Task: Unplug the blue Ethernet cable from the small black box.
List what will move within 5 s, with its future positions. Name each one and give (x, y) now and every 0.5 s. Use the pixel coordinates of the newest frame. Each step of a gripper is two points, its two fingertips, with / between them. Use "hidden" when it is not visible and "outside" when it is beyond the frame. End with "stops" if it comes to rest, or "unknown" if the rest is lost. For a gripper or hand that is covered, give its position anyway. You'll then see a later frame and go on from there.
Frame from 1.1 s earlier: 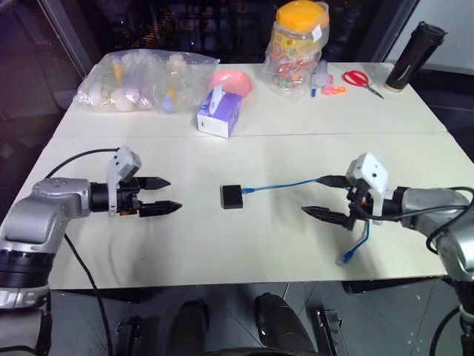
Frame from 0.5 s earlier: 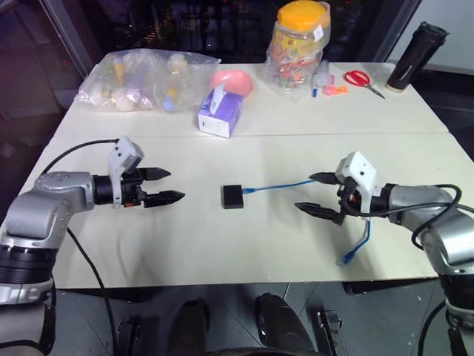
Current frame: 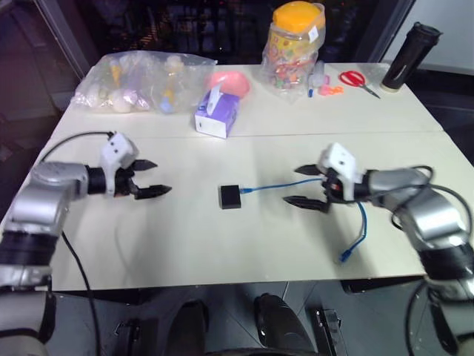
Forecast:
small black box: (232, 197) (229, 194) (228, 184) (237, 149) (245, 121) (248, 122) (246, 120) (236, 122) (240, 123) stops
blue Ethernet cable: (315, 212) (313, 213) (311, 210) (316, 190) (321, 174) (322, 173) (318, 171) (312, 169) (317, 171) (317, 176) (326, 182)
left gripper: (158, 165)/(172, 188) (162, 165)/(170, 192) (172, 168)/(179, 194) (209, 148)/(217, 167) (239, 131)/(248, 144) (244, 131)/(248, 137) (246, 129)/(248, 133) (239, 132)/(242, 135) (243, 133)/(246, 136) stops
right gripper: (293, 171)/(282, 198) (260, 178)/(254, 194) (245, 179)/(243, 185) (256, 142)/(255, 148) (265, 112)/(265, 119) (267, 113)/(266, 124) (270, 115)/(262, 138) (284, 128)/(270, 134) (264, 117)/(258, 118) (255, 118)/(252, 120) (258, 116)/(255, 117)

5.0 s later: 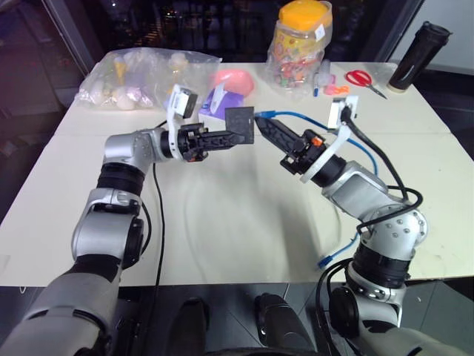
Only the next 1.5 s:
small black box: (239, 125) (238, 125) (241, 129) (261, 149)
blue Ethernet cable: (326, 182) (328, 182) (340, 188) (329, 203)
left gripper: (242, 136)/(245, 139) (241, 135)/(244, 138) (243, 138)/(246, 141) (260, 154)/(263, 160)
right gripper: (258, 116)/(255, 117) (263, 115)/(260, 116) (295, 121)/(292, 123) (319, 165)/(316, 167)

